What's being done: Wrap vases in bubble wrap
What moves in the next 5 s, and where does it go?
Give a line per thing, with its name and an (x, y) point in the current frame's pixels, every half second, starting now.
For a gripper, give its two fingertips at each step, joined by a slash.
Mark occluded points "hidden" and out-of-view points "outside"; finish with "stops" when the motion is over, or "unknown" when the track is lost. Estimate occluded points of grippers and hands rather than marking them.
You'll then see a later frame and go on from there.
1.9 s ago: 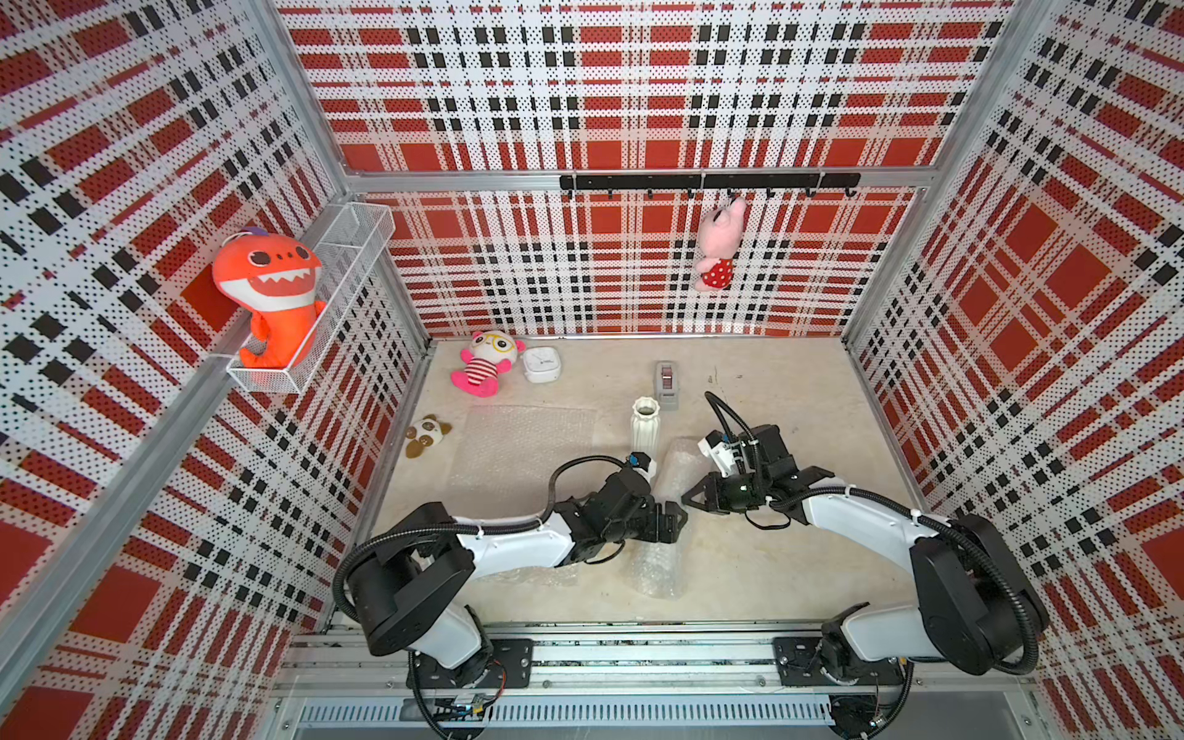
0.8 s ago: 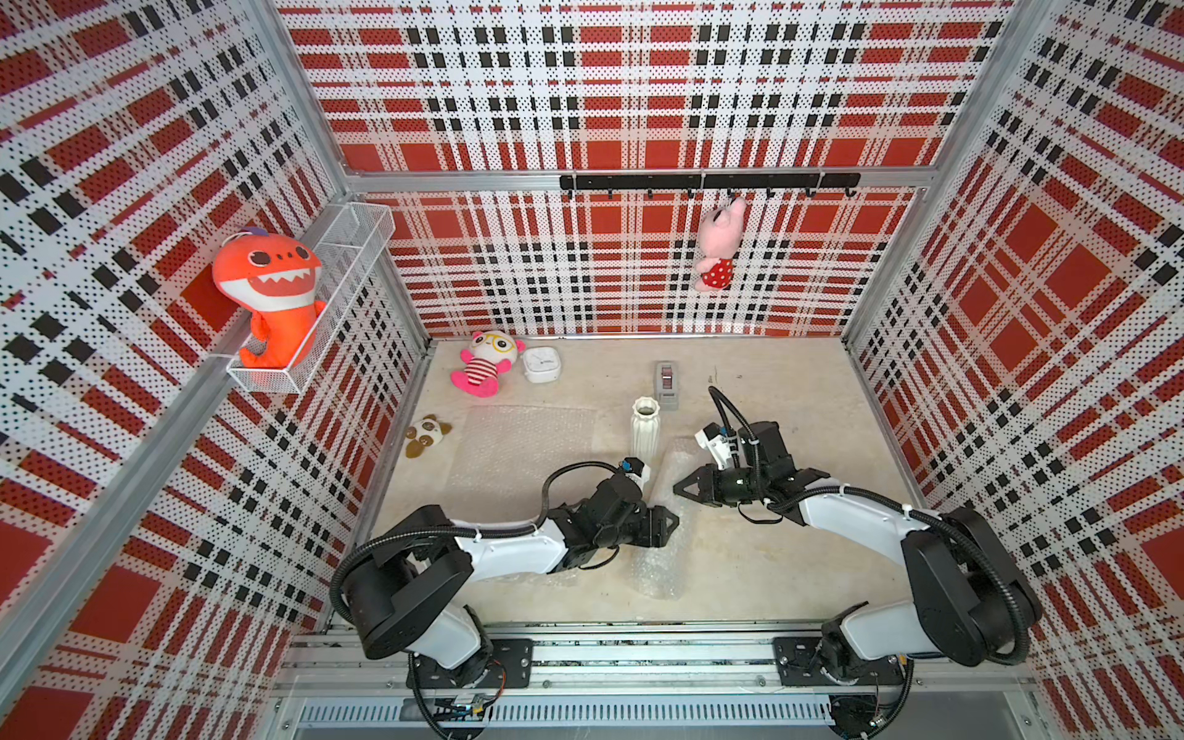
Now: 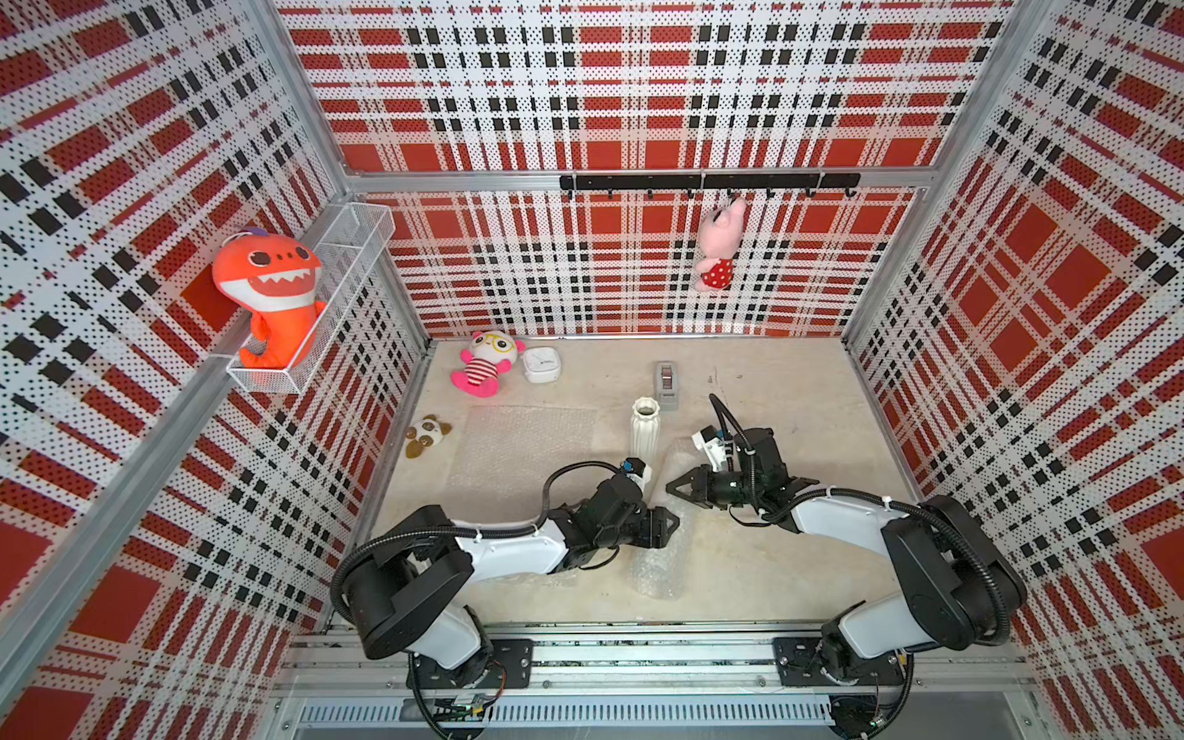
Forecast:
bubble-wrapped vase: (668, 518) (668, 518) (668, 518) (670, 520) (670, 523) (673, 521) (691, 503) (735, 469) (748, 444) (760, 420) (760, 419)
robot's left gripper: (649, 520)/(678, 524) (649, 520)/(678, 524) (647, 523)/(674, 524) (648, 528)/(674, 527) (651, 530)/(677, 529) (650, 530)/(683, 530) (648, 517)/(684, 519) (625, 510)/(662, 512) (612, 507)/(648, 507) (606, 500)/(643, 499) (602, 497)/(639, 494)
robot's right gripper: (667, 489)/(669, 490) (667, 490)/(671, 491) (693, 478)/(712, 487) (670, 516)/(692, 533) (667, 515)/(686, 531) (664, 510)/(685, 522) (678, 498)/(708, 504) (734, 451)/(764, 457) (752, 415)/(785, 418) stops

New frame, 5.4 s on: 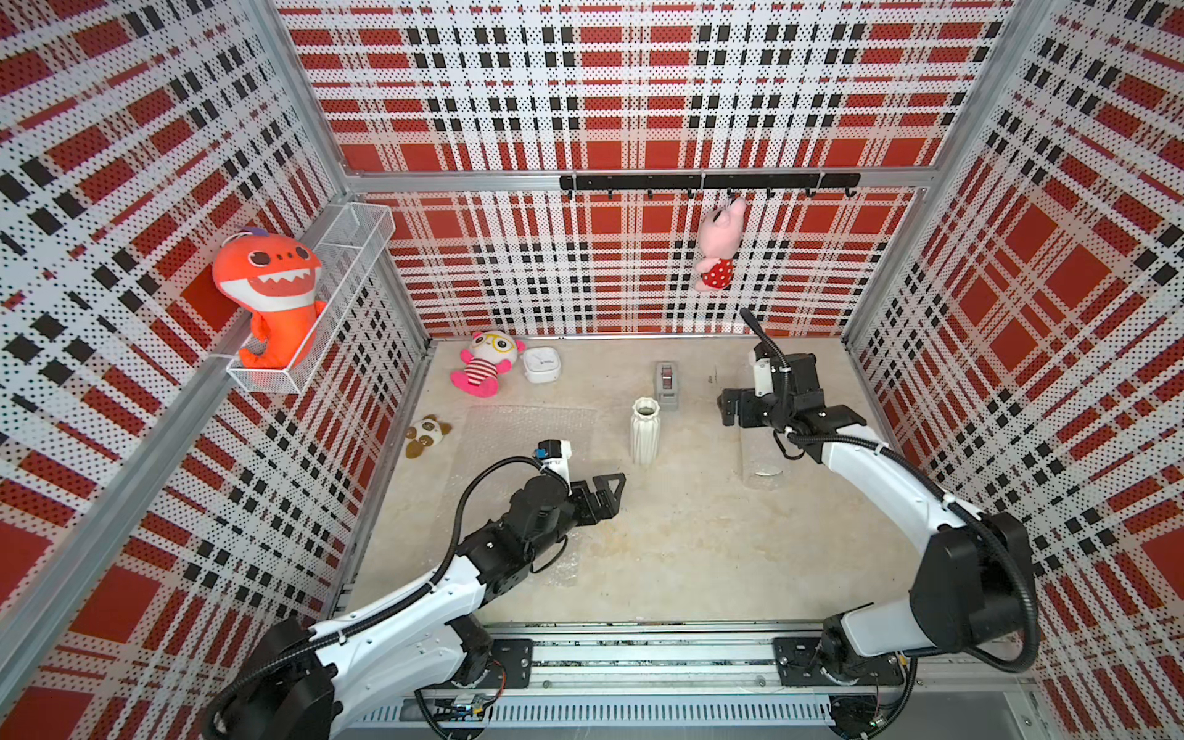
white ribbed vase: (644, 429) (644, 429) (644, 429) (644, 428) (655, 424) (666, 427) (674, 434) (693, 438) (744, 457) (770, 470) (708, 480)
clear bubble wrap sheet: (516, 488) (516, 488) (516, 488) (516, 488) (516, 488) (516, 488) (516, 488) (526, 489) (576, 495) (626, 499) (644, 499)
robot's left gripper: (585, 483)/(623, 477) (560, 456)/(598, 443) (562, 444)/(601, 427) (565, 433)/(603, 415) (577, 418)/(614, 401) (577, 420)/(613, 408) (577, 419)/(597, 414) (593, 423)/(596, 423) (661, 466)/(663, 467) (724, 506)/(732, 517) (632, 456)/(665, 471)
robot's right gripper: (719, 401)/(763, 398) (648, 442)/(680, 420) (628, 432)/(656, 409) (627, 424)/(646, 407) (638, 425)/(657, 408) (653, 413)/(673, 395) (657, 423)/(677, 407) (677, 421)/(698, 409) (729, 434)/(756, 429) (762, 456)/(794, 453) (707, 442)/(735, 435)

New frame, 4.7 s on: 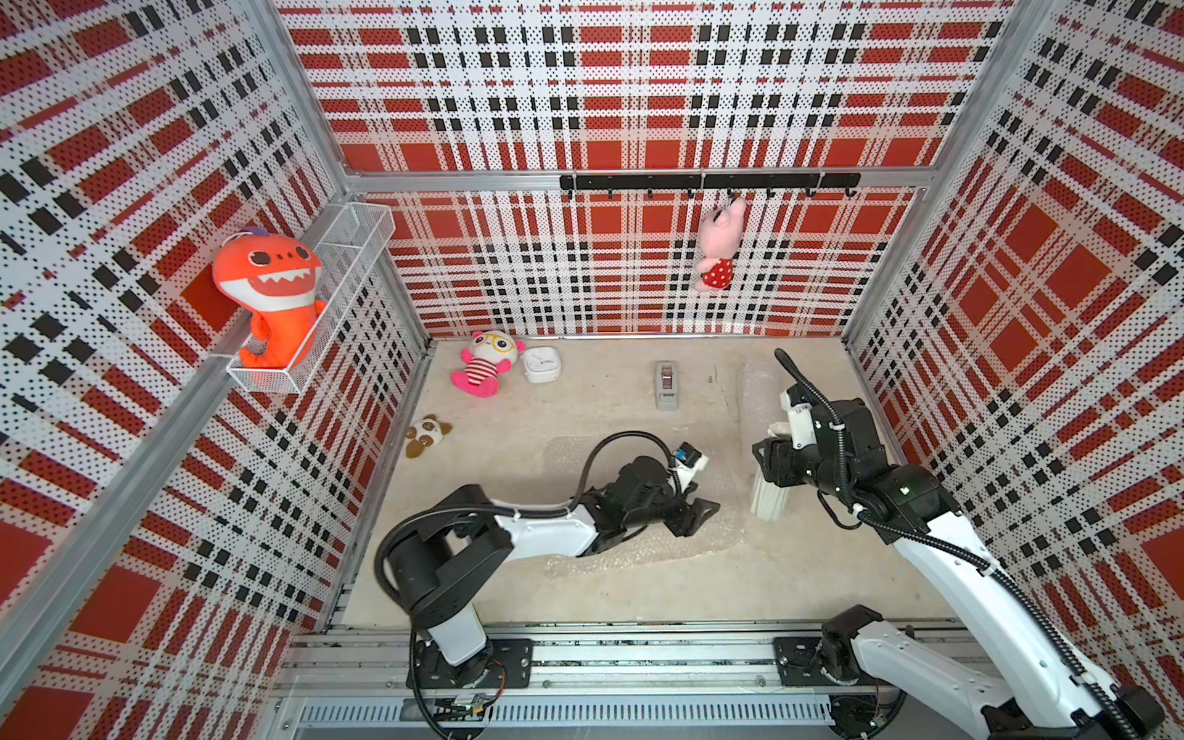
white ribbed vase: (773, 472) (665, 486) (595, 504) (574, 507) stops
robot's left gripper: (699, 489)/(720, 510) (574, 454)/(613, 454) (497, 479)/(535, 457) (496, 498)/(532, 472) (496, 502)/(531, 476) (496, 503)/(531, 476) (503, 504)/(538, 479) (508, 509)/(542, 483) (510, 515)/(543, 490) (521, 521)/(547, 502) (537, 528)/(559, 514)
robot's right gripper: (756, 448)/(788, 444) (647, 455)/(673, 446) (561, 483)/(586, 476) (552, 480)/(577, 476) (558, 483)/(583, 483) (555, 473)/(595, 473) (563, 498)/(596, 493) stops

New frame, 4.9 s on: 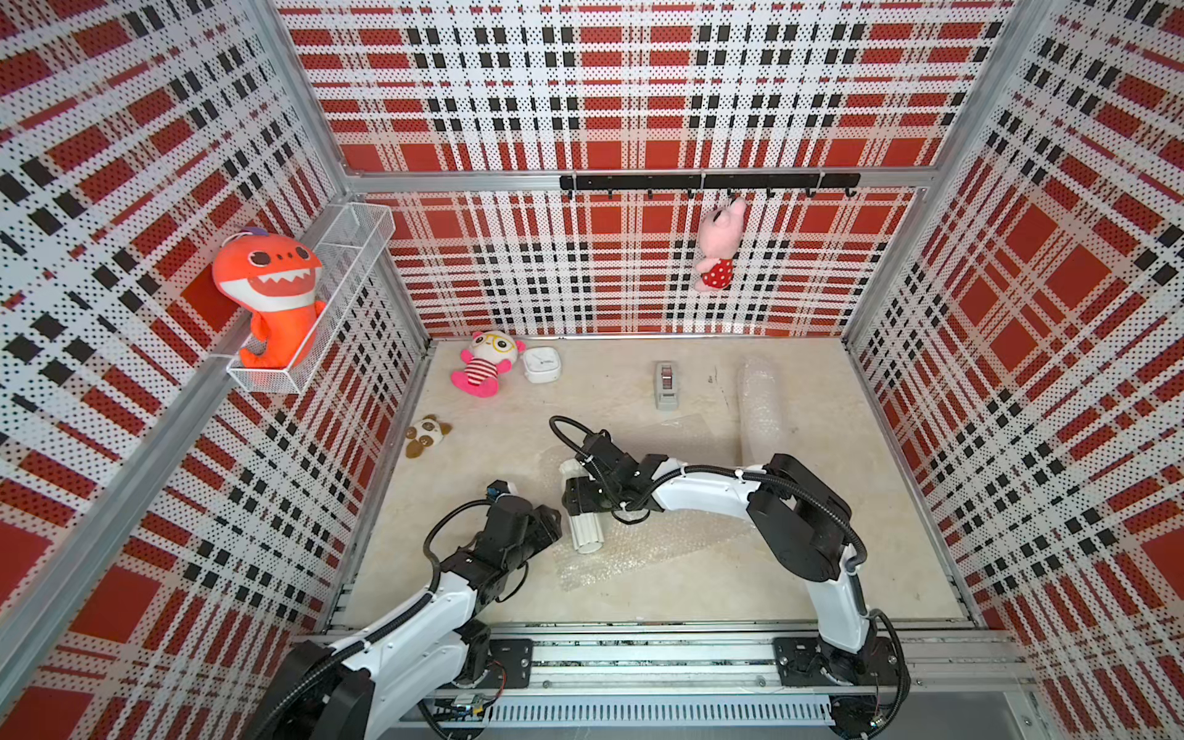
white ribbed vase: (581, 507) (581, 507) (581, 507) (587, 504) (601, 498) stops
robot's left gripper: (535, 529)/(559, 514) (546, 524)/(561, 515) (557, 526)/(560, 524) (572, 512)/(573, 511) (599, 501)/(601, 500) (618, 500)/(620, 499) (616, 499)/(626, 495) (613, 499)/(624, 494) stops
robot's right gripper: (563, 501)/(595, 498) (572, 500)/(597, 497) (576, 501)/(594, 498) (587, 497)/(604, 495) (609, 490)/(625, 489) (621, 497)/(641, 496) (626, 507)/(647, 505) (625, 521)/(637, 519) (632, 525)/(634, 524) (635, 524)/(636, 524) (622, 510)/(634, 508)

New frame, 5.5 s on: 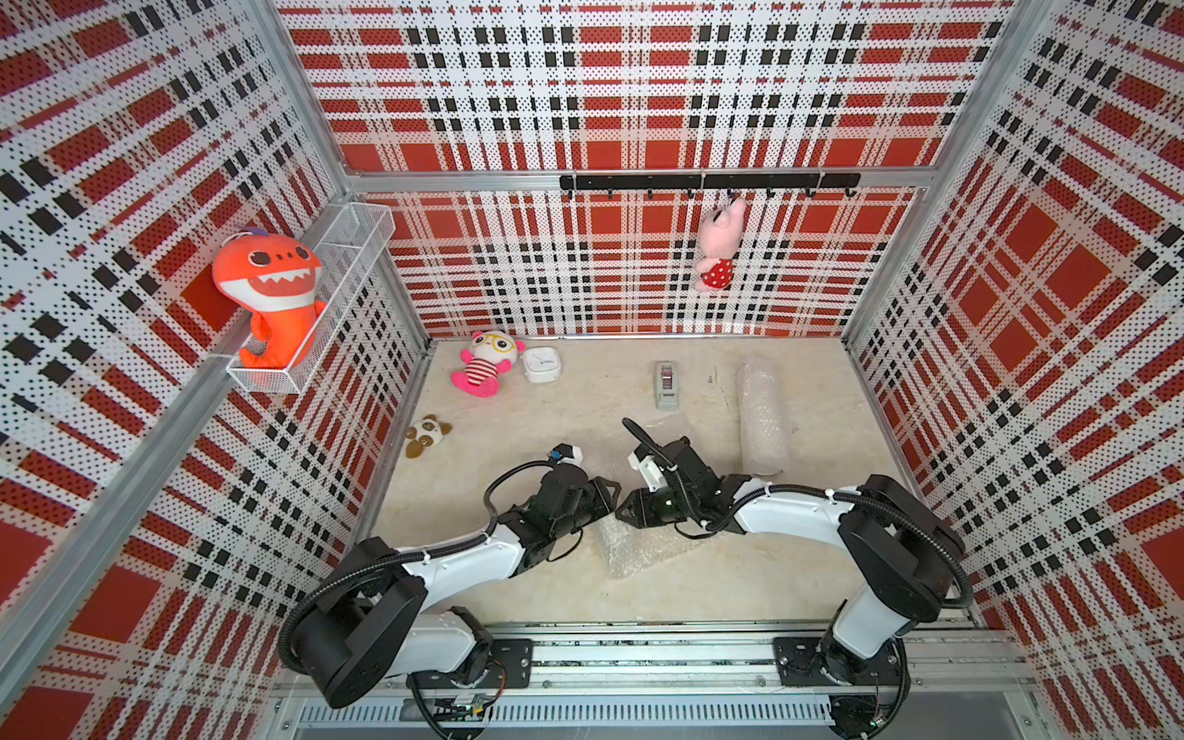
robot's left gripper: (607, 493)/(620, 487) (605, 486)/(618, 479) (577, 492)/(600, 480) (585, 495)/(612, 483) (591, 495)/(617, 485) (589, 495)/(613, 485) (591, 497)/(614, 487) (592, 499)/(614, 488) (585, 504)/(610, 491) (577, 510)/(604, 496) (572, 499)/(602, 483)
robot's right gripper: (616, 515)/(625, 514) (618, 513)/(620, 513) (623, 513)/(624, 513) (627, 512)/(629, 512) (636, 496)/(651, 493) (606, 505)/(626, 500) (613, 513)/(635, 509) (604, 521)/(630, 515) (600, 526)/(622, 521) (604, 518)/(621, 510) (605, 519)/(626, 505)

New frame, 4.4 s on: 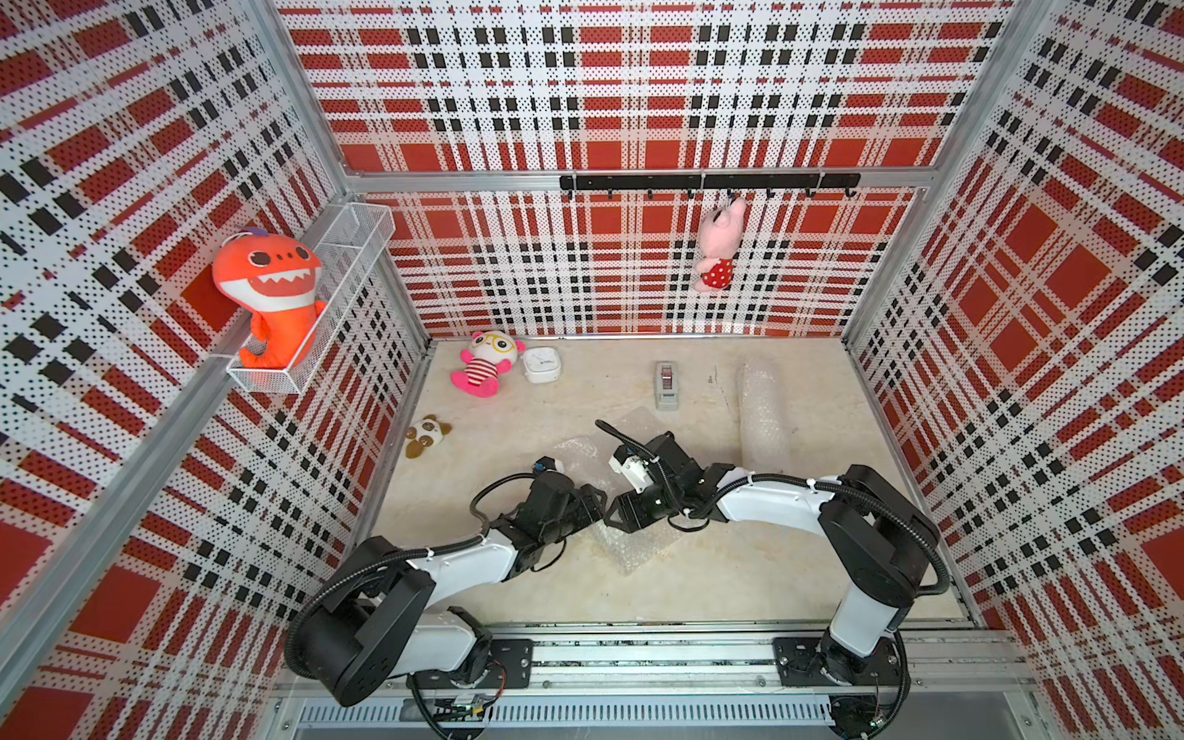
clear bubble wrap sheet: (638, 490) (637, 490) (635, 490) (631, 492) (628, 493) (627, 494) (627, 494) (627, 494) (617, 498) stops
robot's left gripper: (578, 511)/(605, 497) (572, 500)/(602, 484) (573, 496)/(600, 481) (576, 496)/(600, 481) (564, 499)/(595, 481) (542, 488)/(578, 466) (539, 505)/(573, 482) (536, 470)/(573, 449) (538, 467)/(561, 457) (514, 471)/(552, 451) (538, 503)/(576, 479)

